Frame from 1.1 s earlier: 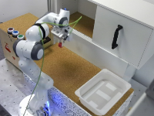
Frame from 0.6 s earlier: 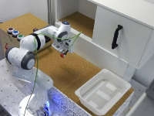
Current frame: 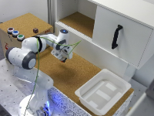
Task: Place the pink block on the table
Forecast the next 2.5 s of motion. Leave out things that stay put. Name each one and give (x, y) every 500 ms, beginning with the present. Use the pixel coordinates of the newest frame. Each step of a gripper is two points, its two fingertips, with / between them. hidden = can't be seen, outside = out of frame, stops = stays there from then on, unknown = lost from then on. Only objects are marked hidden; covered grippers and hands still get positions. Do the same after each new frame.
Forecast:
gripper: (65, 57)/(62, 56) (64, 60)/(61, 58) (63, 60)/(61, 58) (64, 55)/(59, 50) (61, 51)/(56, 46) (61, 50)/(56, 45)

